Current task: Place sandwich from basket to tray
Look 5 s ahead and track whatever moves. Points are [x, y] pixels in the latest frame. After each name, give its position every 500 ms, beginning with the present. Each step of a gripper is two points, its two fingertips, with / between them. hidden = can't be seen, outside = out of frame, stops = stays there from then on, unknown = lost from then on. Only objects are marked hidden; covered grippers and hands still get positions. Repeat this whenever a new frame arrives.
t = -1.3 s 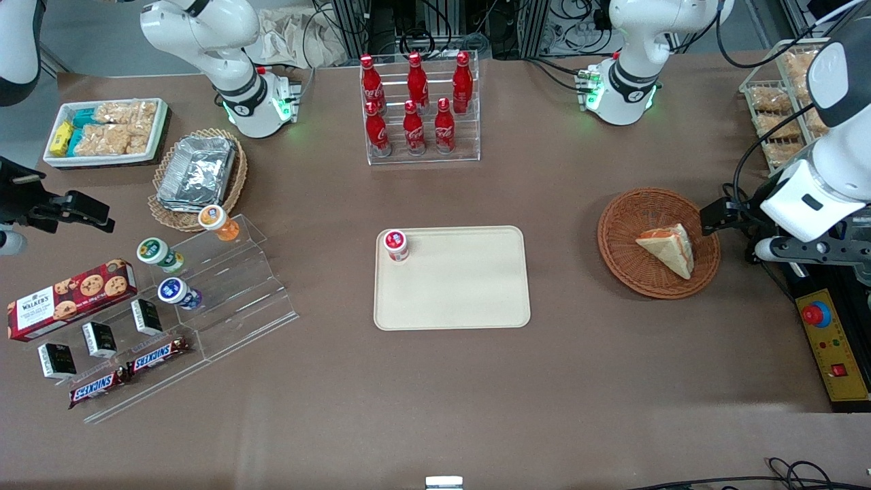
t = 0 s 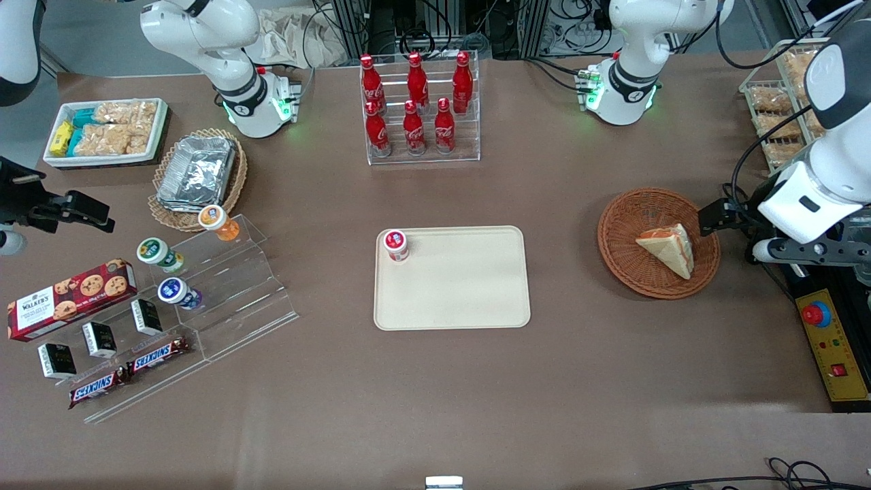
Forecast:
gripper: [702, 233]/[756, 234] [696, 226]/[748, 222] [689, 213]/[735, 200] [667, 229]/[700, 206] [654, 237]/[680, 210] [655, 246]/[678, 218] [655, 249]/[677, 221] [663, 249]/[676, 231] [676, 245]/[684, 232] [689, 240]/[695, 231] [647, 252]/[656, 243]

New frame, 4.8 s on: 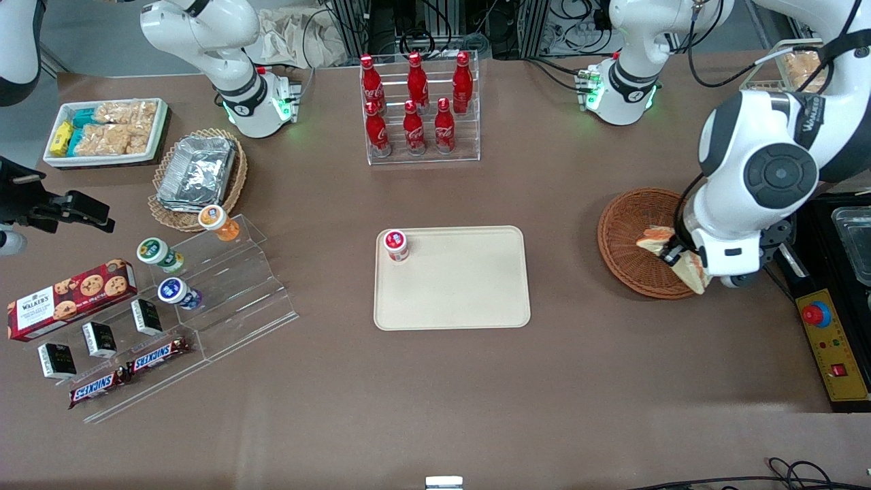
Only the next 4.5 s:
wrapped triangular sandwich: [678, 256] [628, 260] [555, 271] [523, 280] [508, 283] stops
gripper: [673, 248]/[681, 239] [620, 250]/[629, 243] [548, 258]/[558, 254] [508, 266]/[517, 264] [502, 269]/[511, 268] [504, 270]/[513, 269] [491, 274]/[524, 269] [492, 276]/[532, 267] [541, 273]/[587, 264] [643, 269]/[697, 265]

